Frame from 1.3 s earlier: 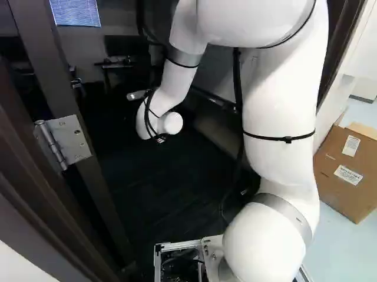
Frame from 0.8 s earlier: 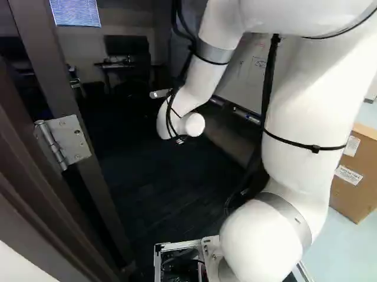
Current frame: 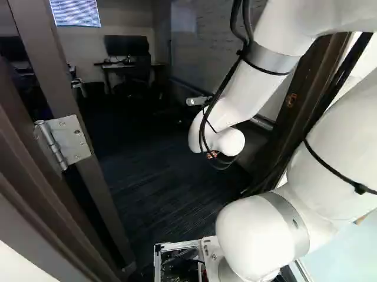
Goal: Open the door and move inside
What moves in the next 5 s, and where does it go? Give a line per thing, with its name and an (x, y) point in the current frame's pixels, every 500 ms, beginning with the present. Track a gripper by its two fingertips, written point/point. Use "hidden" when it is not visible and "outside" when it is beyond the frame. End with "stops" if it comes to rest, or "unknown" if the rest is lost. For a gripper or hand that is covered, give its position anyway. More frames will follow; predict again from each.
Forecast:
robot's right gripper: (180, 121)/(204, 118) (191, 125)/(216, 124) (195, 128)/(220, 126) stops

